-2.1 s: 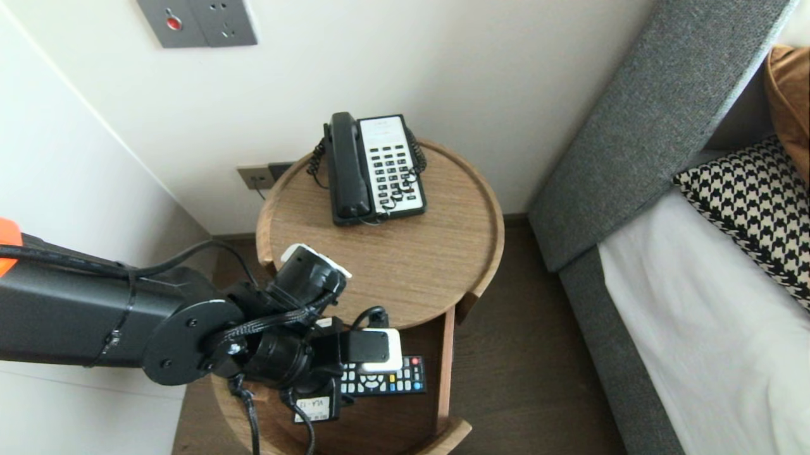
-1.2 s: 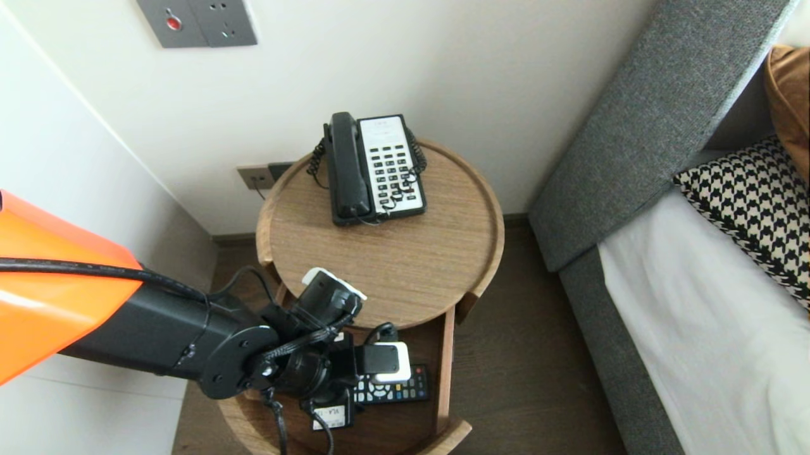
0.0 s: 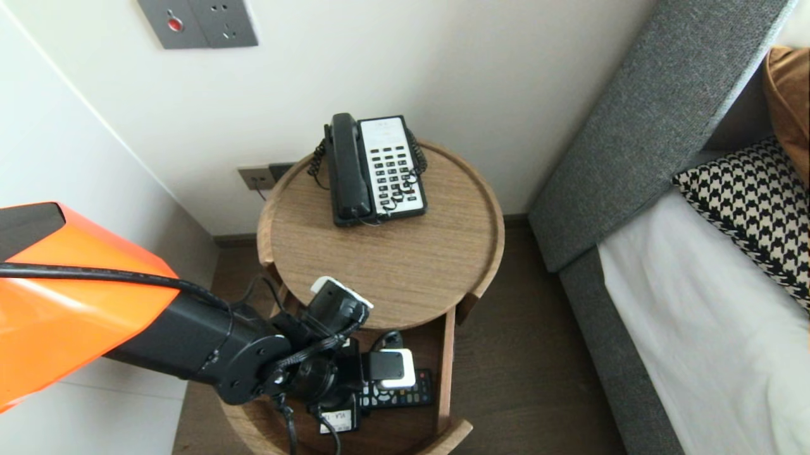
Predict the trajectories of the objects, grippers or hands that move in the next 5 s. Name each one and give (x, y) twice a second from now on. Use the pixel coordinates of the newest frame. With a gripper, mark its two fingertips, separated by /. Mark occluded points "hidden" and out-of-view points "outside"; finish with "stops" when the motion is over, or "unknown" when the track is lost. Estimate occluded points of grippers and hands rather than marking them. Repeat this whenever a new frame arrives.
robot's left gripper: (365, 379)/(367, 414) (367, 374)/(368, 409) (366, 376)/(368, 411) (365, 375)/(367, 418) (365, 363)/(369, 425) (364, 352)/(370, 424) (360, 323)/(375, 401) (330, 315)/(348, 401) (270, 330)/(288, 376) (184, 417)/(185, 419) outside

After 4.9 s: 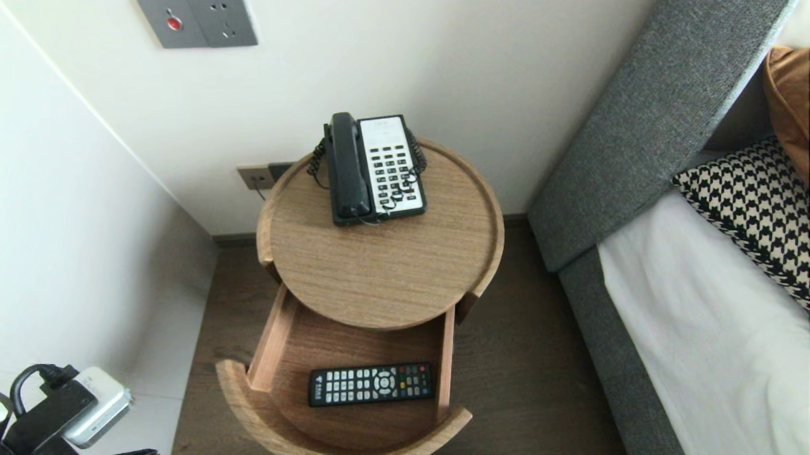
black remote control: (371, 384) (371, 384) (371, 384) (375, 365) (380, 340) (385, 321) hidden hidden hidden hidden hidden
curved wooden drawer: (354, 373) (354, 373) (354, 373) (358, 354) (364, 329) (370, 304) (373, 289) stops
robot's left gripper: outside outside (226, 453)/(227, 454) (261, 433)/(262, 434) (293, 391)/(294, 391) (312, 366)/(313, 366) (321, 347)/(322, 347) (328, 346)/(329, 347) (313, 351)/(314, 351) (231, 332)/(232, 332) (88, 384)/(90, 384)

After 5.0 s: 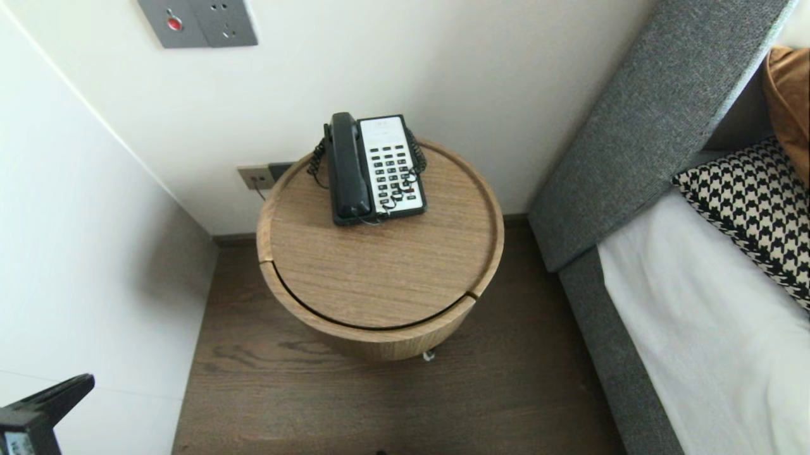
robot's left gripper: (88, 384)/(90, 384) outside outside outside outside outside outside stops

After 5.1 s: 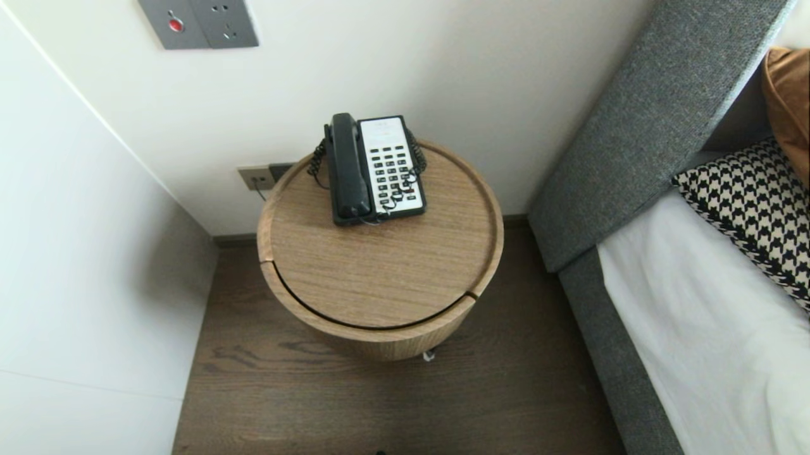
robot's right gripper: outside outside outside outside outside outside (808, 301)/outside (616, 273)/(618, 272) (509, 257)/(511, 255) (443, 253)/(445, 251) (416, 248)/(418, 246)

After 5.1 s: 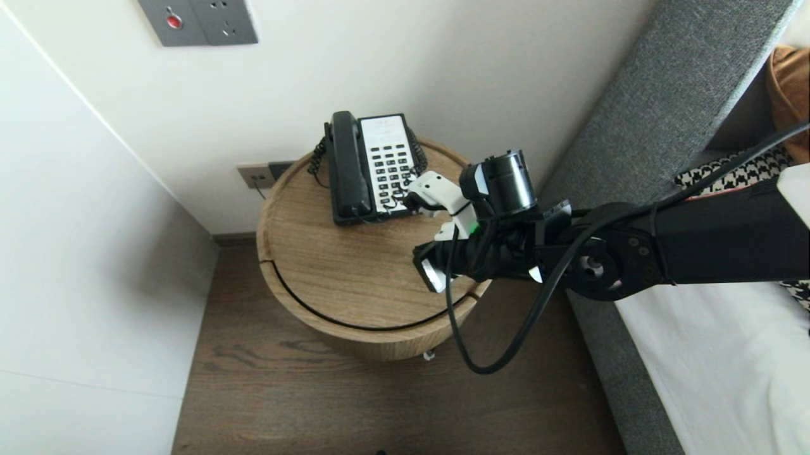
black remote control: hidden hidden hidden hidden hidden hidden (382, 330) (381, 332) (381, 334) (380, 339) (377, 356)
curved wooden drawer: (375, 283) (375, 283) (375, 283) (375, 283) (372, 293) (368, 309) (366, 320) (365, 322) (364, 324) (363, 329) (359, 346)
robot's right gripper: (415, 250)/(416, 249) (410, 263)/(412, 262) (415, 280)/(416, 279) (414, 294)/(415, 293) (410, 312)/(411, 310) (418, 337)/(419, 335) (422, 363)/(423, 360) (424, 378)/(425, 376) (423, 351)/(424, 349) (420, 359)/(421, 357) (422, 395)/(423, 392)

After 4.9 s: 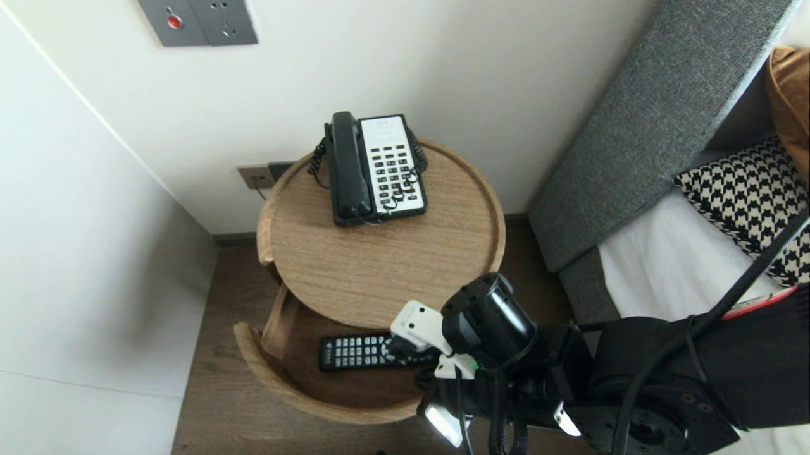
black remote control: (378, 350) (373, 374) (368, 398) (366, 416) stops
curved wooden drawer: (361, 340) (356, 363) (351, 387) (347, 403) stops
robot's right gripper: (421, 382)/(422, 380) (421, 420)/(422, 418) (423, 444)/(424, 441) outside (434, 385)/(435, 383) (503, 275)/(505, 273) (550, 238)/(552, 236) (596, 242)/(598, 240) (622, 251)/(625, 249) (638, 232)/(641, 230) (690, 231)/(693, 229)

